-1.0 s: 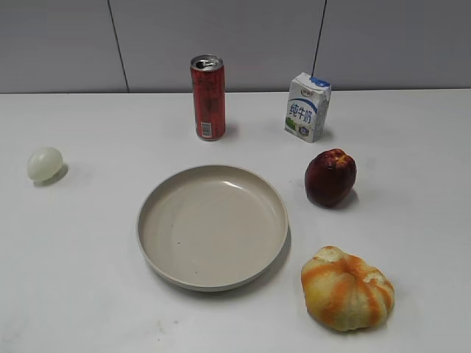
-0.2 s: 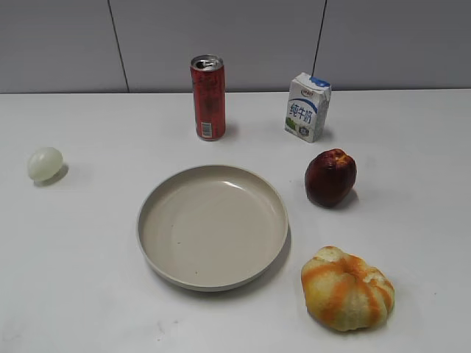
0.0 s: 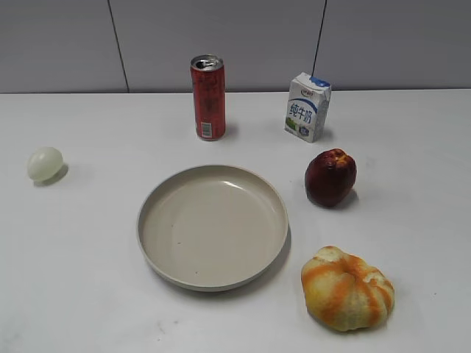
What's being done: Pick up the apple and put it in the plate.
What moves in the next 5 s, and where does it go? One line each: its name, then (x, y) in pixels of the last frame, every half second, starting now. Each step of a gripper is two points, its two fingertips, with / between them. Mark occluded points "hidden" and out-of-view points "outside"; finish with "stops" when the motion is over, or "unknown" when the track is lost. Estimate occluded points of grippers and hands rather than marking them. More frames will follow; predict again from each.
dark red apple: (330, 178) (330, 178) (330, 178) (330, 178) (325, 171) (300, 131) (229, 166) (225, 181) (221, 197) (218, 210) (218, 210)
robot's right gripper: outside outside (361, 83)/(411, 75) (317, 168)/(355, 158) (320, 172)/(351, 161) (296, 115)/(332, 109) (206, 168)/(240, 153) (200, 203)/(236, 182) (214, 103)/(258, 81) (391, 44)/(445, 33) outside

